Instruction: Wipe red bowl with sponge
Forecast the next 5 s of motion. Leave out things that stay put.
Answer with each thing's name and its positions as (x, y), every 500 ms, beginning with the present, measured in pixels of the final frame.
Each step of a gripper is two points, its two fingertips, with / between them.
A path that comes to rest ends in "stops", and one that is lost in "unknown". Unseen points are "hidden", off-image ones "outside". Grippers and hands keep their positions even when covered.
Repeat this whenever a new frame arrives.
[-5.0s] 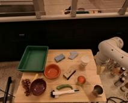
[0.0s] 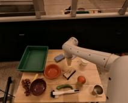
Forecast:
robot's right gripper: (69, 66)/(65, 54) (67, 65)/(64, 54) (66, 64)/(63, 53) (65, 64)/(63, 53) (65, 63)/(63, 53) (65, 64)/(63, 54) (65, 62)/(62, 53) (65, 62)/(61, 53) (65, 63)/(60, 54) (62, 62)/(59, 56) (61, 59)/(60, 58)

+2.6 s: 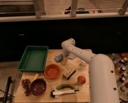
blue rectangular sponge: (60, 58) (60, 58) (60, 58) (60, 58) (60, 58) (60, 58) (61, 54) (62, 52) (61, 54) (60, 56) (59, 58)
robot's right gripper: (65, 64)/(63, 54) (65, 62)/(62, 53) (65, 62)/(60, 53) (64, 63)/(59, 54) (62, 61)/(59, 56) (61, 58)/(61, 58) (63, 55)/(62, 54) (63, 51)/(63, 51) (61, 53)/(61, 52) (60, 55)/(59, 54) (58, 58)/(58, 57)

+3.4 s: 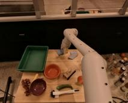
blue rectangular sponge: (62, 52) (61, 54) (60, 55) (59, 57) (58, 59) (57, 61) (56, 63) (55, 65) (53, 67) (53, 67) (51, 67)
robot's right gripper: (63, 52)/(62, 51) (62, 53)/(62, 52) (60, 54)/(60, 54) (59, 57)/(58, 56) (58, 60)/(57, 59) (56, 63)/(56, 62) (55, 64)/(55, 64) (55, 65)/(54, 65) (54, 66)/(53, 65) (53, 66)/(53, 66) (52, 66)/(52, 65)

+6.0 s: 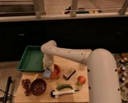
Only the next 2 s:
blue rectangular sponge: (48, 73) (52, 73) (52, 71) (52, 69) (51, 67)
robot's right gripper: (48, 72)/(47, 72) (52, 72)/(51, 72) (56, 69)/(55, 69) (55, 66)/(54, 66) (51, 66)/(51, 66)

